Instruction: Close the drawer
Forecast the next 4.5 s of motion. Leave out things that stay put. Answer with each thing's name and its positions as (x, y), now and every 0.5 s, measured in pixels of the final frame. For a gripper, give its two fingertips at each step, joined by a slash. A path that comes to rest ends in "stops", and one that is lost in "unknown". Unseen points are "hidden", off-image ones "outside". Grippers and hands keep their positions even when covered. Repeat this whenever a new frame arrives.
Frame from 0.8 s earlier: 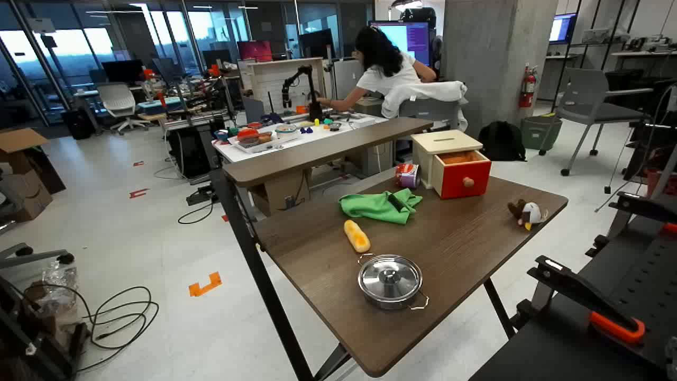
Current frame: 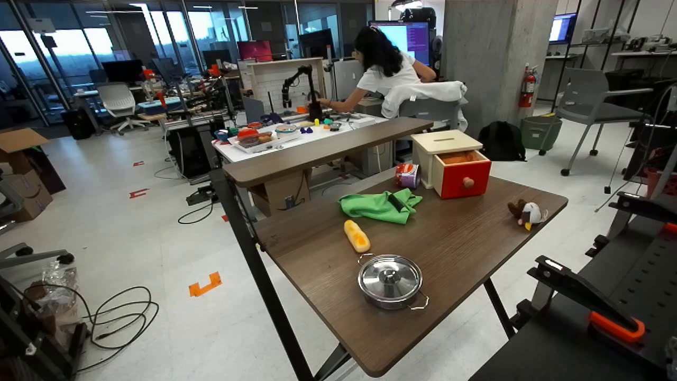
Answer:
gripper: outside outside (629, 33)/(601, 23) (559, 96)/(530, 100) (518, 136)/(484, 142) (504, 155)/(468, 158) (499, 167)/(463, 170) (496, 173)/(460, 175) (489, 173)/(454, 175) (482, 171)/(449, 173)

